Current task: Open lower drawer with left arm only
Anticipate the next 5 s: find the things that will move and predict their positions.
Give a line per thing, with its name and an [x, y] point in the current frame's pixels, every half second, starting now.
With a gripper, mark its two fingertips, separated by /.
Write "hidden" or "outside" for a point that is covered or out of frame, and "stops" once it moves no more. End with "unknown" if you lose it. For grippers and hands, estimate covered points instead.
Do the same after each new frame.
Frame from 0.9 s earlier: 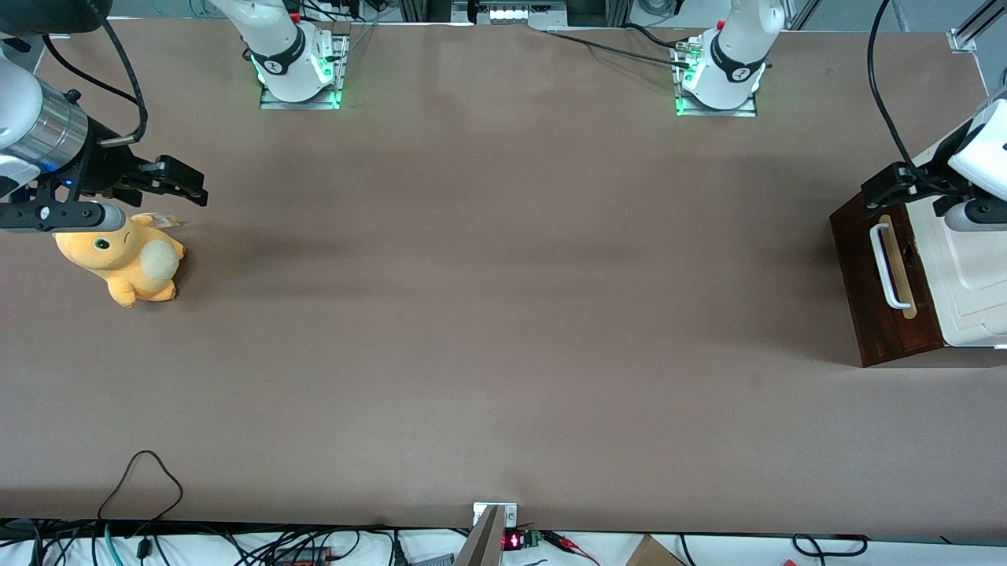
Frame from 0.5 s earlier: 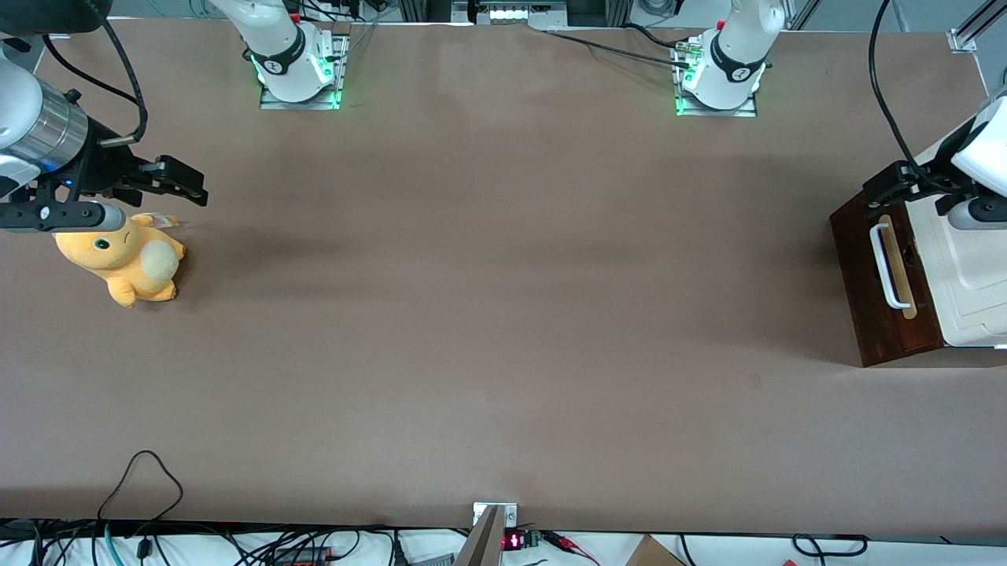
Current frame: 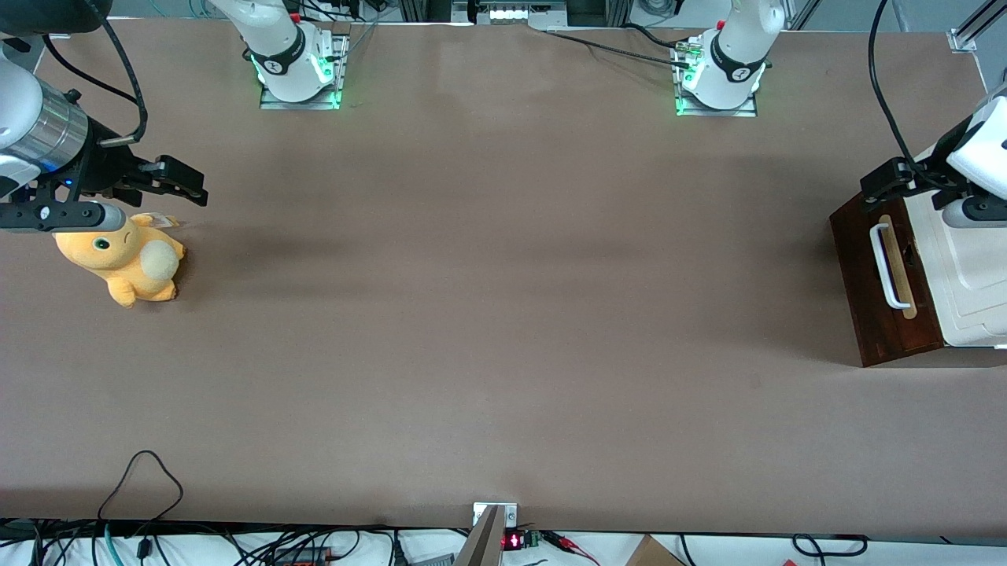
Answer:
gripper: [864, 206]/[932, 205] [859, 205]/[926, 207] [869, 213]/[945, 212] [845, 226]/[909, 209] [841, 238]/[887, 222] [846, 254]/[885, 244] [869, 261]/[907, 252] [879, 261]/[905, 255] [879, 263]/[901, 259] [882, 264]/[902, 260] [888, 264]/[901, 261]

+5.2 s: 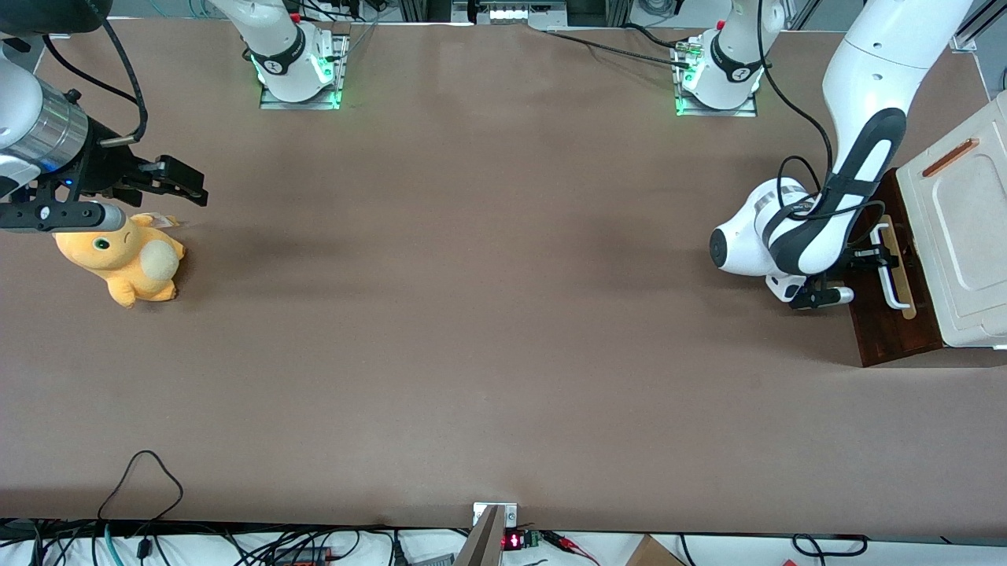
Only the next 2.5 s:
wooden drawer with white handle: [954, 266] [926, 267] [879, 269] stops
gripper: [890, 264]/[898, 262] [863, 267]/[872, 265] [810, 269]/[818, 267] [794, 270]/[823, 264] [765, 273]/[815, 256] [781, 238]/[843, 223]

